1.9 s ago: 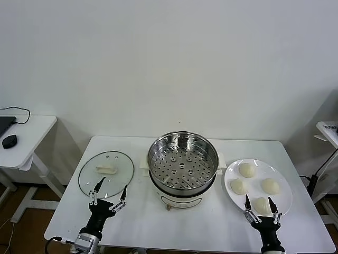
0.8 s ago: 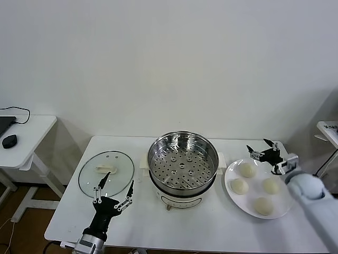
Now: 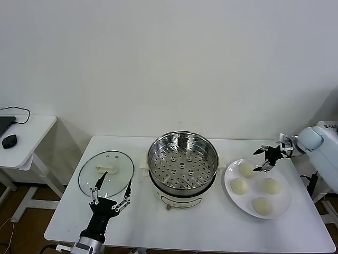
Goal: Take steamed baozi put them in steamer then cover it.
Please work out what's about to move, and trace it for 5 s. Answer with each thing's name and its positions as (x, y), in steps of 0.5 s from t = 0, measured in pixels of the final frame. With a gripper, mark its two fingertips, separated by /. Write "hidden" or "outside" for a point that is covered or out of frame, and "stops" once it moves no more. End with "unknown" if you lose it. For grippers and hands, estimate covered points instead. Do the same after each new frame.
white steamed baozi: (247, 170) (247, 170) (247, 170) (245, 163) (230, 140) (212, 144) (195, 147) (181, 150) stops
robot's left gripper: (105, 173)/(130, 181) (105, 174)/(130, 181) (104, 174)/(130, 181) (104, 173)/(129, 180) (104, 171)/(130, 179) (102, 171)/(128, 179) (100, 170)/(126, 177) (98, 170)/(125, 177) (99, 169)/(125, 176) (102, 168)/(128, 176) (102, 170)/(128, 177)
robot's right gripper: (256, 157)/(257, 173) (252, 161)/(255, 177) (250, 164)/(253, 178) (248, 155)/(253, 167) (216, 123)/(228, 134) (186, 133)/(201, 139) (179, 146)/(195, 150) (174, 147)/(193, 151) (193, 132)/(210, 143) (238, 138)/(249, 155) (245, 165)/(253, 182)

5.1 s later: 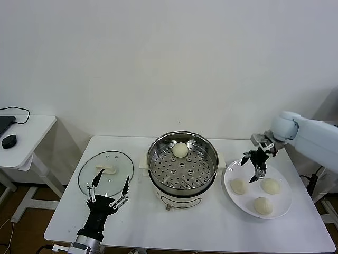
white steamed baozi: (239, 186) (239, 186) (239, 186) (241, 172) (236, 160) (207, 159) (177, 158) (164, 163) stops
robot's left gripper: (102, 170)/(128, 177) (103, 171)/(129, 178) (102, 171)/(128, 178) (103, 169)/(129, 176) (107, 168)/(133, 176) stops
robot's right gripper: (245, 168)/(253, 185) (242, 176)/(249, 193) (241, 179)/(246, 194) (244, 174)/(249, 188) (236, 142)/(243, 155) (196, 137)/(203, 151) (173, 149)/(179, 162) (165, 157)/(171, 170) (170, 152)/(178, 169) (221, 138)/(230, 156) (255, 161)/(265, 180)

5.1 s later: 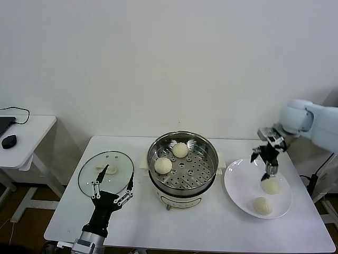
white steamed baozi: (263, 206) (263, 206) (263, 206) (260, 196) (257, 185) (241, 156) (206, 150) (192, 163) (189, 172) (186, 180) (185, 179)
robot's left gripper: (106, 166)/(132, 174) (106, 168)/(132, 175) (106, 168)/(131, 176) (105, 169)/(131, 176) (104, 167)/(131, 175) (105, 165)/(132, 173) (104, 165)/(130, 173) (101, 164)/(128, 172) (100, 165)/(127, 172) (99, 164)/(126, 171) (102, 164)/(129, 171)
robot's right gripper: (256, 165)/(266, 184) (257, 187)/(267, 206) (259, 195)/(268, 214) (261, 198)/(268, 214) (259, 189)/(266, 203) (236, 146)/(247, 158) (195, 149)/(211, 155) (185, 168)/(201, 169) (182, 180)/(198, 178) (180, 175)/(201, 173) (204, 143)/(224, 153)

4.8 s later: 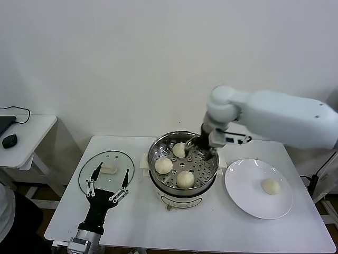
white steamed baozi: (270, 186) (270, 186) (270, 186) (270, 186) (267, 183) (249, 168) (231, 154) (215, 144) (208, 152) (201, 160) (200, 161)
robot's right gripper: (191, 154)/(212, 159) (241, 138)/(255, 155) (267, 160)/(276, 177) (271, 175)/(279, 192) (270, 178)/(277, 195) (271, 175)/(277, 188) (249, 143)/(256, 156) (213, 139)/(220, 152) (203, 151)/(211, 163) (202, 155)/(209, 167) (198, 151)/(207, 167)

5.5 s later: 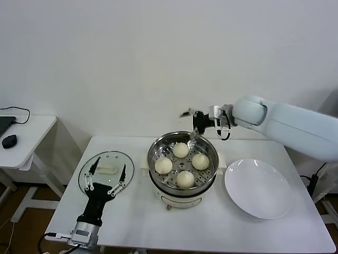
glass lid with white handle: (106, 175) (106, 175) (106, 175) (106, 175) (106, 175) (106, 175) (106, 175) (106, 175) (102, 174) (107, 154) (136, 147)
robot's left gripper: (99, 159)/(125, 167) (94, 149)/(120, 157) (96, 152)/(111, 164) (99, 162)/(104, 173) (103, 162)/(105, 173) (105, 158)/(108, 168) (106, 154)/(109, 165) (107, 156)/(108, 162) (105, 158)/(105, 160) (96, 141)/(97, 143) (128, 123)/(129, 125)
robot's right gripper: (183, 117)/(184, 137) (223, 86)/(204, 98) (272, 123)/(249, 124) (283, 150)/(259, 148) (285, 158)/(262, 156) (283, 161)/(259, 160) (281, 162)/(258, 161) (280, 163)/(257, 162) (277, 162)/(254, 161) (279, 158)/(255, 158) (280, 157)/(257, 156)

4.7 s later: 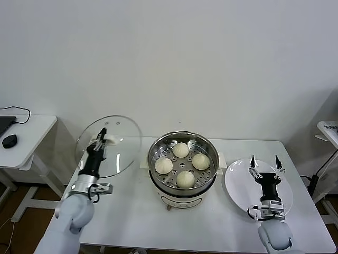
glass lid with white handle: (108, 147) (155, 148) (181, 156) (182, 158) (183, 159) stops
robot's left gripper: (102, 130)/(103, 132) (147, 125)/(148, 127) (179, 133)/(179, 135) (187, 136)/(187, 138) (185, 136)/(185, 138) (185, 138)/(185, 140) (184, 139)/(184, 142) (183, 135)/(183, 147) (170, 138)/(173, 155) (125, 126)/(141, 140) (103, 137)/(124, 144)
robot's right gripper: (279, 157)/(255, 157) (280, 157)/(256, 156) (279, 158)/(256, 157) (280, 159)/(257, 158) (280, 159)/(257, 158) (280, 158)/(257, 157) (280, 158)/(257, 157) (279, 158)/(257, 157) (278, 156)/(256, 155) (273, 163)/(252, 162) (271, 170)/(251, 169)

